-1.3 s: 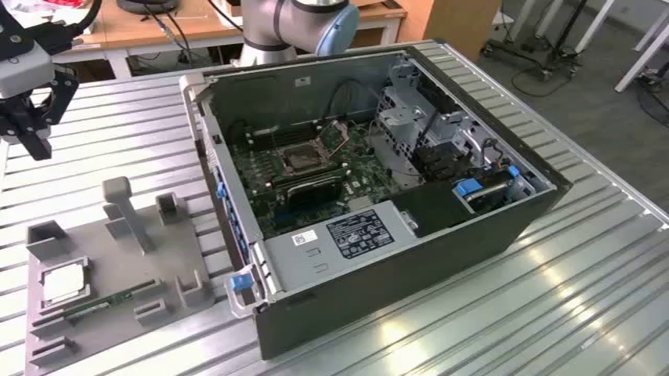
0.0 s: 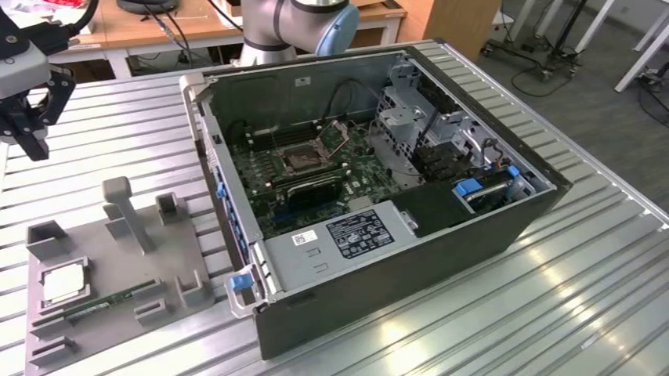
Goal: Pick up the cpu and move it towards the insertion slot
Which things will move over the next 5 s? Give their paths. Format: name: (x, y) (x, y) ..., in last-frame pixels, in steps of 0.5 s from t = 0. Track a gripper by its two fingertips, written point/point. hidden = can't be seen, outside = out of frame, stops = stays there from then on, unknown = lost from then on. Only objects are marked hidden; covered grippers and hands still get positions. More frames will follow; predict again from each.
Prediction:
black two-finger robot gripper: (38, 158)/(42, 155) (36, 159)/(40, 156) (34, 160)/(38, 157) (32, 161)/(36, 158) (30, 162)/(34, 159) (29, 163)/(33, 160) (29, 164)/(33, 161) (29, 165)/(33, 162) (29, 166)/(33, 162) (28, 168)/(33, 165) (28, 171)/(32, 168)

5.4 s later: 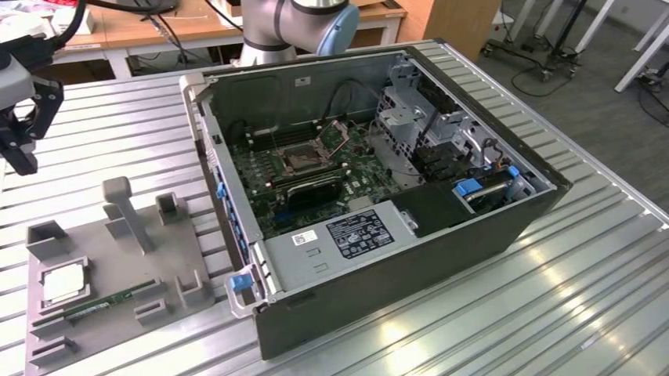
black two-finger robot gripper: (27, 173)/(31, 170) (26, 176)/(30, 173) (25, 179)/(29, 176) (25, 182)/(29, 179) (25, 183)/(30, 180) (26, 184)/(30, 181) (26, 186)/(30, 183) (27, 188)/(31, 185) (28, 191)/(33, 188) stops

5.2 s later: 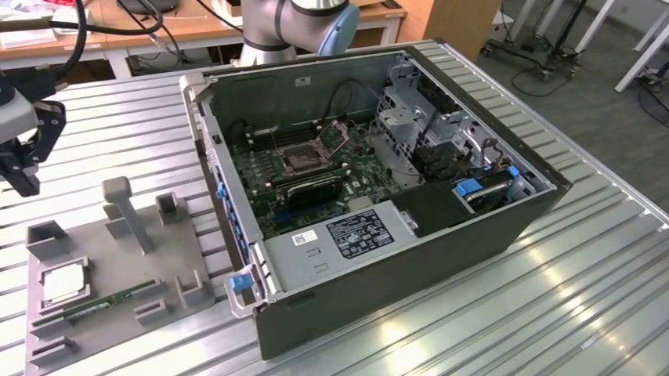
black two-finger robot gripper: (29, 194)/(33, 191) (25, 196)/(29, 193) (22, 196)/(26, 193) (21, 196)/(25, 193) (18, 198)/(22, 195) (16, 200)/(20, 197) (15, 203)/(19, 200) (15, 203)/(19, 200) (15, 203)/(20, 200) (17, 204)/(21, 201) (19, 207)/(23, 204)

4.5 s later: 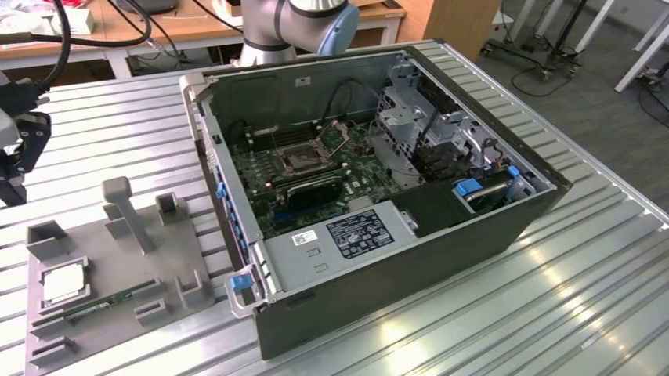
black two-finger robot gripper: (17, 204)/(21, 201) (19, 207)/(23, 204) (22, 210)/(26, 207) (25, 213)/(29, 210) (26, 215)/(30, 212) (27, 216)/(31, 213) (27, 217)/(31, 214) (28, 218)/(32, 215) (29, 219)/(33, 216) (31, 222)/(36, 219) (34, 225)/(38, 222)

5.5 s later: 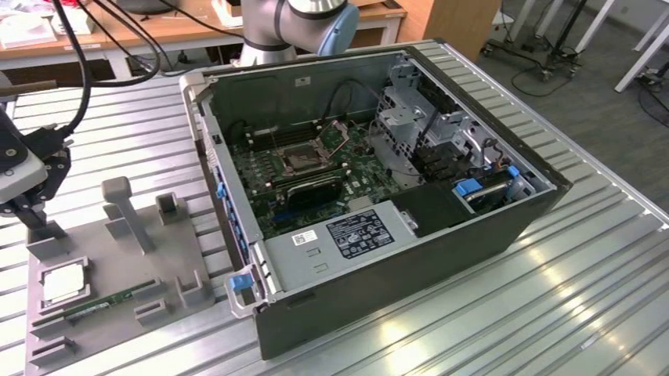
black two-finger robot gripper: (37, 228)/(41, 225) (39, 230)/(43, 227) (41, 232)/(45, 229) (42, 233)/(46, 230) (42, 234)/(46, 231) (41, 234)/(45, 231) (39, 235)/(43, 232) (32, 236)/(36, 233) (26, 238)/(30, 235) (19, 240)/(24, 237) (13, 242)/(17, 238)

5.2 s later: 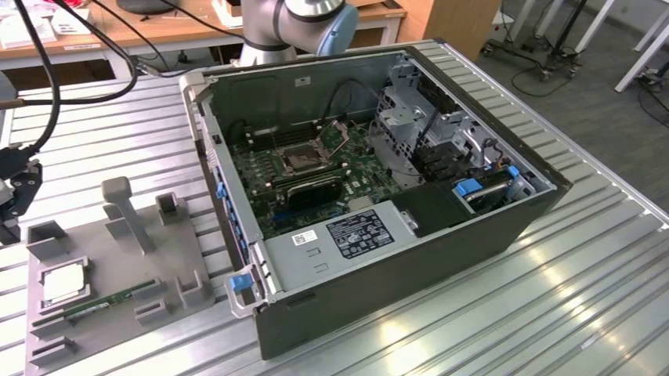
black two-finger robot gripper: (10, 242)/(15, 239) (10, 242)/(15, 239) (12, 243)/(16, 240) (14, 245)/(18, 242) (15, 247)/(19, 244) (17, 248)/(21, 244) (18, 247)/(23, 244) (22, 247)/(26, 244) (25, 249)/(29, 246) (28, 254)/(32, 251) (31, 259)/(35, 255)

